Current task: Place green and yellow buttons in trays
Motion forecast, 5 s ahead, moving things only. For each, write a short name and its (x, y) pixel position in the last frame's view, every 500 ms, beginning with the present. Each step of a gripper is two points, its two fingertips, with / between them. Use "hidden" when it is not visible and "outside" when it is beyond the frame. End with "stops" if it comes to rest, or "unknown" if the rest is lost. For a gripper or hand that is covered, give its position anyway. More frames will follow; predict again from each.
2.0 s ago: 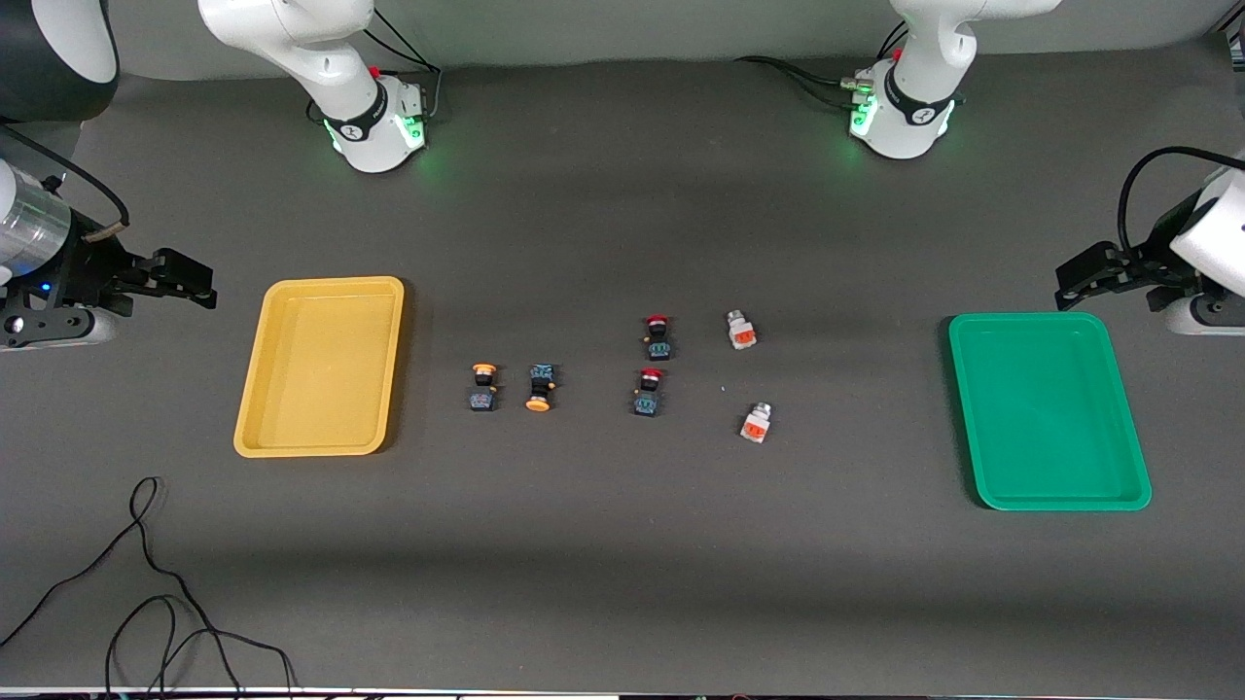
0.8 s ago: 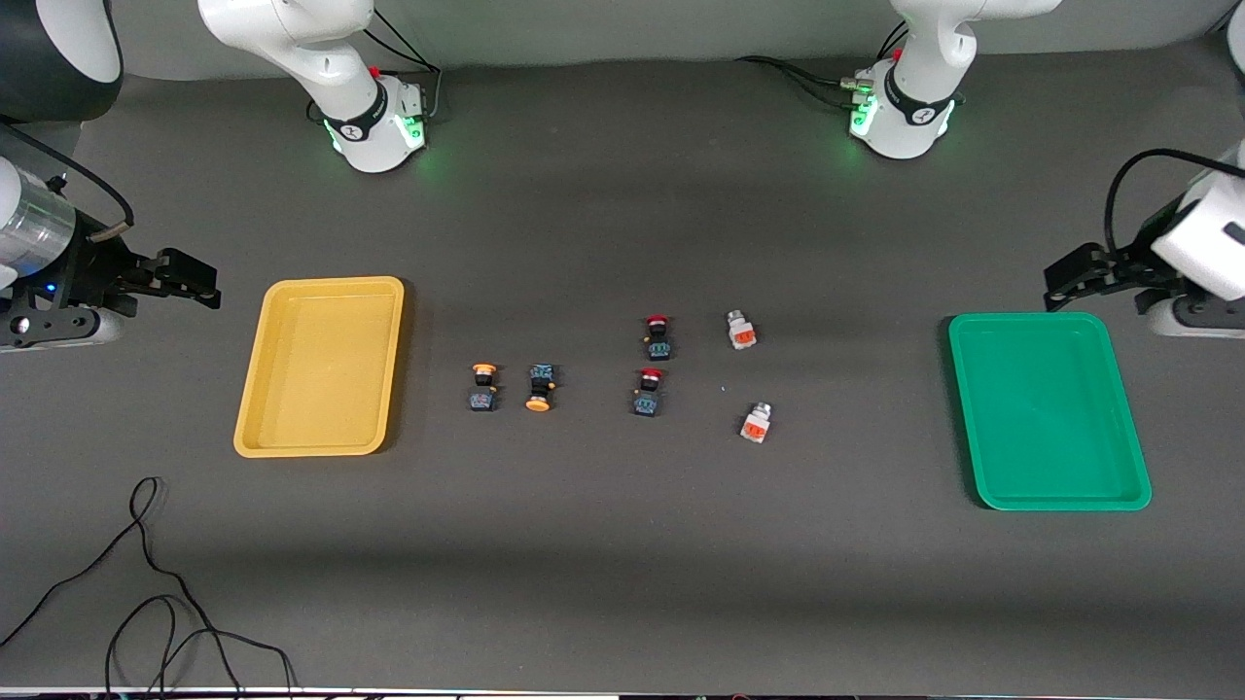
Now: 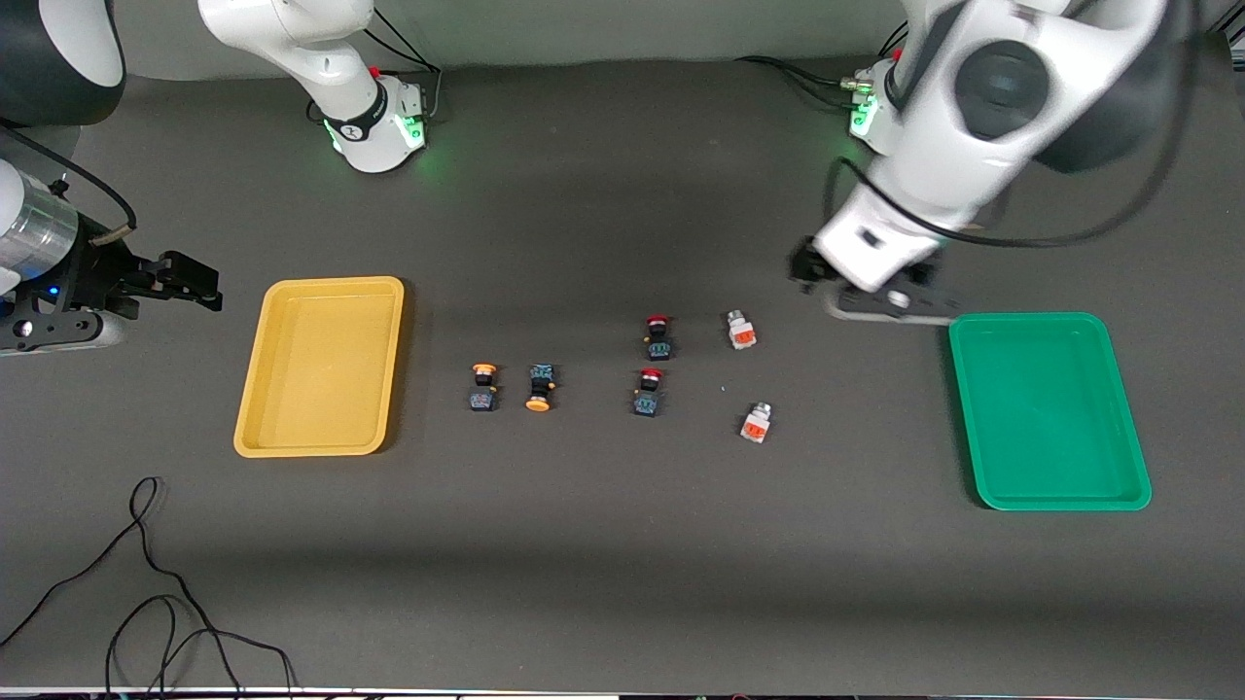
black button with yellow cap: (482, 387) (482, 387) (482, 387) (482, 387) (482, 387) (482, 387) (482, 387) (486, 383) (478, 378) (380, 376) (335, 381)
white and orange button: (741, 331) (741, 331) (741, 331) (741, 331) hidden hidden hidden hidden hidden (1101, 321) (1078, 357)
robot's left gripper: (808, 287)/(879, 290) (728, 266)/(794, 267) (736, 306)/(794, 305) (730, 340)/(780, 331) (710, 339)/(756, 328) (724, 349)/(767, 336) (733, 346)/(753, 341) (730, 346)/(750, 341) (795, 315)/(821, 310) (1030, 336)/(1060, 340) (1069, 379)/(1097, 385)
robot's right gripper: (141, 312)/(217, 304) (172, 310)/(248, 301) (271, 320)/(340, 314) (365, 375)/(424, 371) (397, 395)/(453, 391) (439, 408)/(489, 405) (452, 407)/(500, 407) (480, 401)/(503, 401) (476, 394)/(499, 394) (378, 392)/(404, 390) (323, 401)/(347, 398)

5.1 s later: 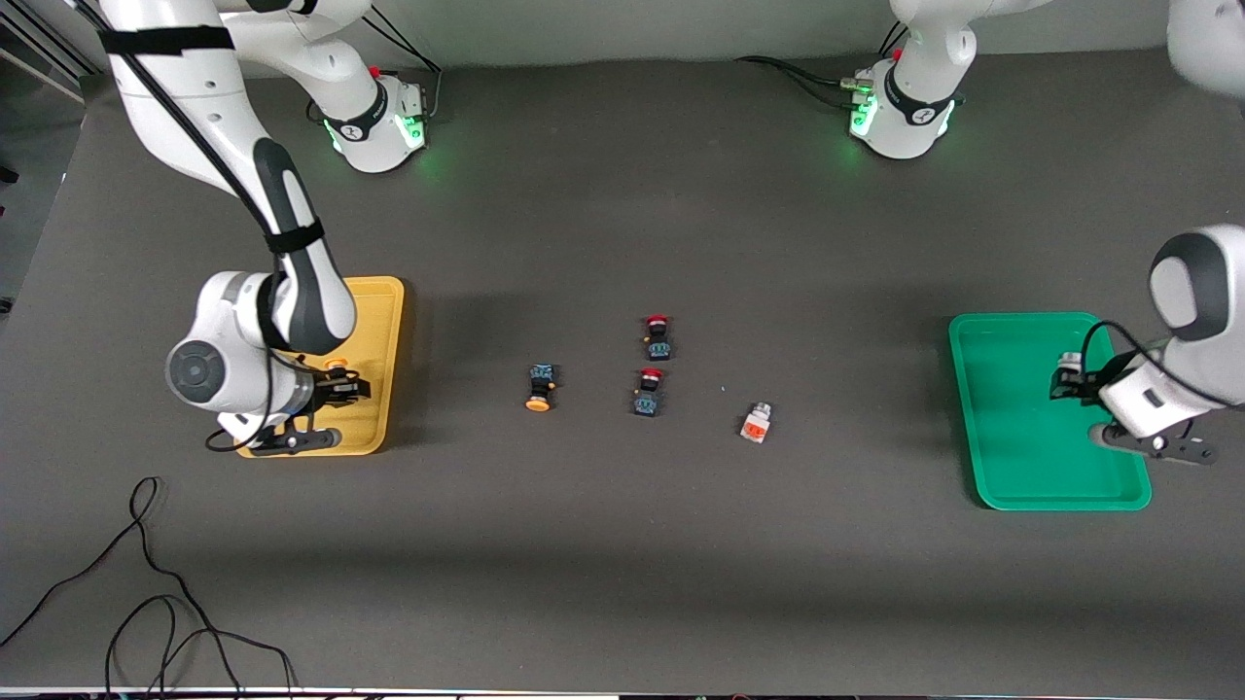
black button with yellow cap: (541, 387) (541, 387) (541, 387) (541, 387) (541, 387) (541, 387) (542, 387) (543, 387) (543, 392) (444, 381) (318, 378)
white and orange button: (1068, 373) (1022, 393) (996, 391) (990, 391) (990, 391) hidden (990, 391) stops
robot's left gripper: (1056, 393)/(1083, 398) (1014, 411)/(1036, 410) (990, 409)/(1015, 405) (1017, 405)/(1075, 397) (1051, 399)/(1122, 401) (866, 409)/(934, 423) (762, 398)/(823, 414) (730, 394)/(782, 411) (732, 406)/(782, 421) (744, 427)/(773, 434) (755, 435)/(778, 440)
robot's right gripper: (331, 400)/(355, 397) (339, 394)/(363, 392) (338, 393)/(368, 391) (321, 387)/(364, 383) (355, 377)/(408, 373) (471, 380)/(524, 383) (515, 395)/(564, 399) (525, 397)/(557, 400) (532, 402)/(549, 404) (441, 393)/(460, 394) (289, 390)/(309, 385)

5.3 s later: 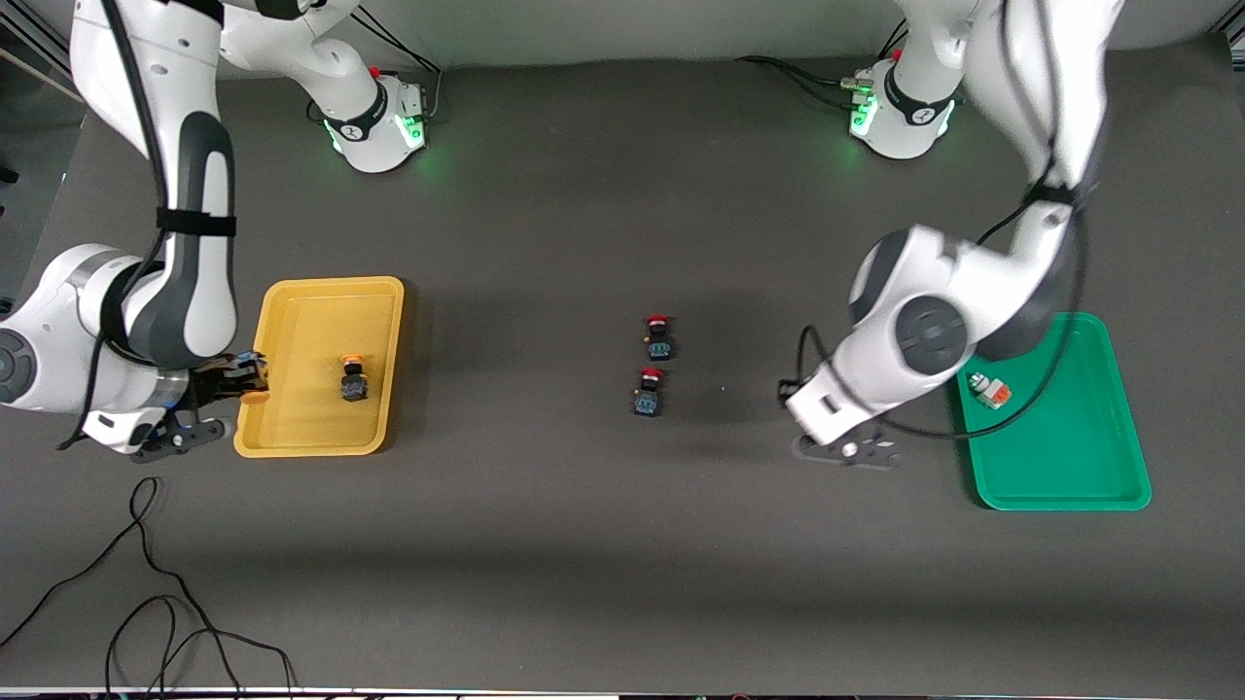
black button with yellow cap: (249, 377) (269, 371) (296, 381) stops
white and orange button: hidden (975, 355) (1135, 369) (1077, 405) (1066, 410) stops
robot's left gripper: (795, 409)/(820, 413) (977, 364)/(1006, 367) (1118, 377)/(1146, 380) (1057, 416)/(1081, 419) (1062, 421)/(1116, 427) (1192, 364)/outside (1180, 286)/outside (1100, 294)/(1196, 310) (1084, 288)/(1179, 301) (1066, 301)/(1156, 309) (1071, 302)/(1161, 309)
robot's right gripper: (245, 392)/(263, 386) (268, 384)/(284, 379) (277, 386)/(300, 379) (254, 393)/(300, 379) (164, 373)/(212, 360) (41, 313)/(109, 303) (76, 311)/(143, 313) (93, 320)/(162, 322) (85, 302)/(160, 300) (96, 304)/(168, 301) (112, 305)/(182, 300)

